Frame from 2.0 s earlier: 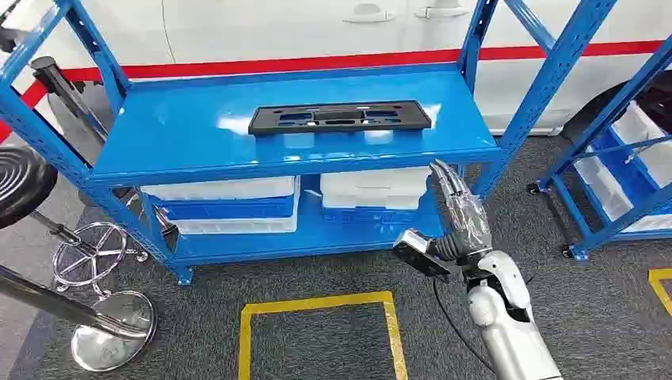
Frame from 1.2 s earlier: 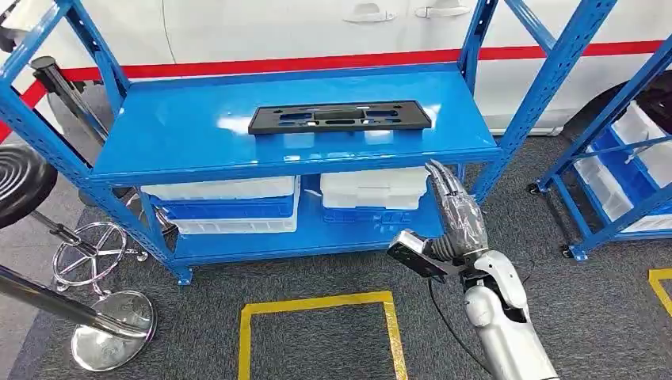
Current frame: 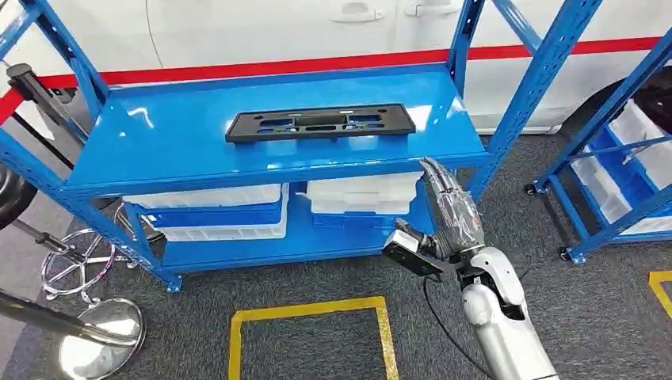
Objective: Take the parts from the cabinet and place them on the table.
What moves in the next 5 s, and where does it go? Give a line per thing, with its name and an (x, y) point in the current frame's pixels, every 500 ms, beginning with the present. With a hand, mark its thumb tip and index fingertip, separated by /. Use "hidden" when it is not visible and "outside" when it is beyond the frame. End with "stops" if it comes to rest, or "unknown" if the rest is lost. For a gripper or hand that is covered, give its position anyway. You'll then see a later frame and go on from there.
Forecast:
black plastic license plate holder: (320, 122) (328, 127) (311, 132) (325, 138) (315, 150) (323, 163) (328, 174) (330, 185) (330, 198) (329, 209) (330, 212)
right robot hand: (398, 223)/(421, 161) (398, 219)/(414, 161) (382, 220)/(407, 153) (374, 217)/(390, 144) (368, 221)/(375, 150) (362, 226)/(367, 156) (362, 219)/(366, 153) (366, 214)/(369, 151) (370, 220)/(371, 160) (375, 226)/(375, 170) (381, 224)/(383, 182)

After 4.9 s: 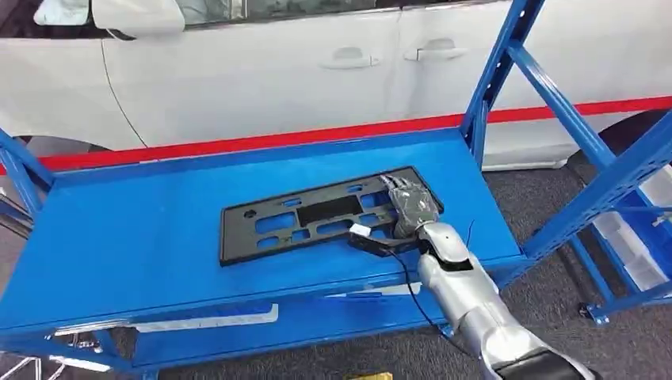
black plastic license plate holder: (329, 214) (335, 203) (333, 206) (325, 199) (316, 192) (309, 187) (303, 190) (297, 197) (286, 200) (281, 194) (280, 186)
right robot hand: (379, 226)/(382, 178) (386, 215)/(388, 194) (386, 219)/(387, 196) (392, 215)/(391, 189) (398, 210)/(394, 181) (403, 207)/(396, 176) (400, 209)/(393, 178) (398, 210)/(388, 181) (395, 209)/(382, 179) (390, 205)/(379, 178) (384, 201)/(375, 177)

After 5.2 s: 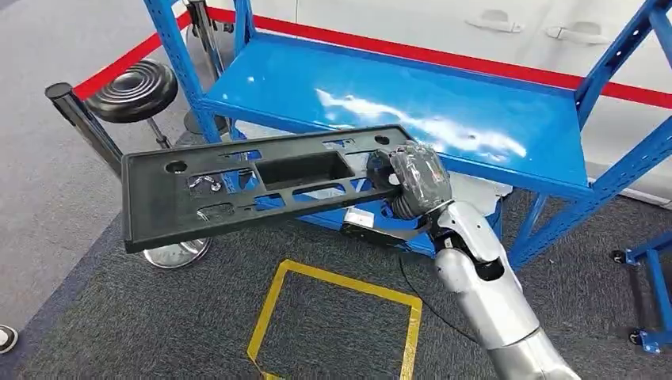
black plastic license plate holder: (278, 184) (274, 180) (272, 180) (270, 180) (268, 182) (266, 184) (265, 187) (256, 190) (242, 193) (199, 196) (150, 199)
right robot hand: (382, 199)/(373, 175) (379, 198)/(369, 175) (378, 199)/(366, 175) (376, 199)/(364, 175) (374, 199)/(362, 175) (372, 200)/(359, 176) (371, 201)/(357, 176) (366, 201)/(351, 176) (357, 199)/(342, 172) (326, 198)/(308, 168) (289, 198)/(268, 163)

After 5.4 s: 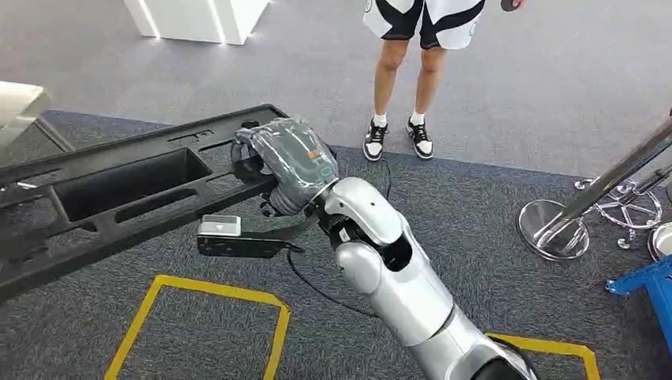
black plastic license plate holder: (110, 202) (171, 180) (231, 159) (245, 154) (253, 153) (254, 160) (252, 170) (249, 168) (246, 166) (244, 164) (250, 164)
right robot hand: (260, 198)/(236, 160) (313, 186)/(293, 147) (365, 175)/(350, 135) (377, 172)/(362, 133) (379, 173)/(366, 133) (376, 176)/(363, 138) (372, 181)/(357, 144) (363, 180)/(349, 145) (354, 180)/(342, 146) (345, 180)/(334, 147) (335, 176)/(327, 148)

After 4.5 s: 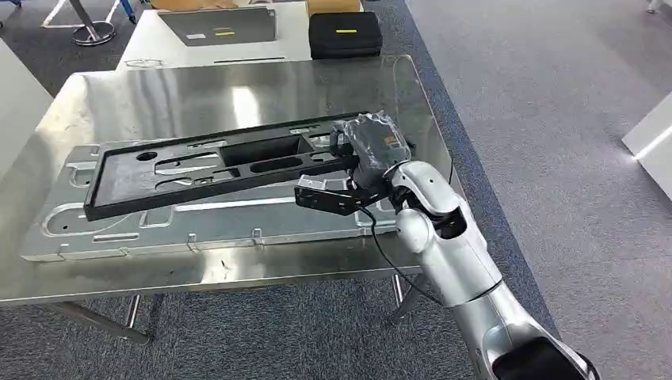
black plastic license plate holder: (244, 164) (250, 164) (260, 167) (278, 175) (295, 184) (311, 178) (318, 177) (318, 180) (318, 180) (319, 179) (322, 174)
right robot hand: (345, 180)/(334, 147) (335, 176)/(327, 148) (333, 178)/(327, 152) (343, 186)/(339, 163) (354, 194)/(352, 173) (363, 193)/(365, 168) (357, 192)/(368, 154) (339, 192)/(357, 142) (324, 205)/(343, 158) (319, 205)/(340, 155) (313, 204)/(335, 147)

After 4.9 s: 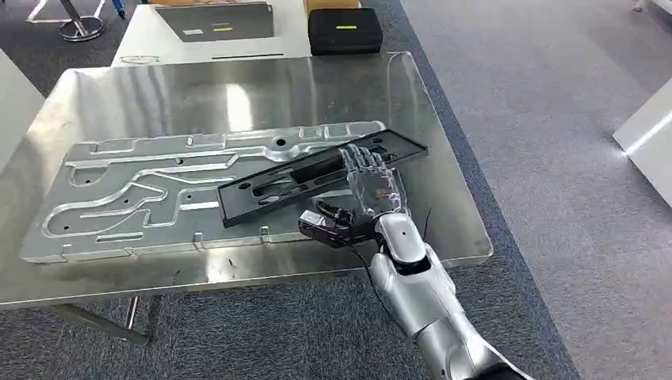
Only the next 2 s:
black plastic license plate holder: (321, 176) (326, 163) (342, 144) (346, 122) (347, 101)
right robot hand: (316, 203)/(340, 149) (300, 210)/(317, 140) (309, 214)/(324, 128) (313, 212)/(329, 126) (315, 215)/(330, 132)

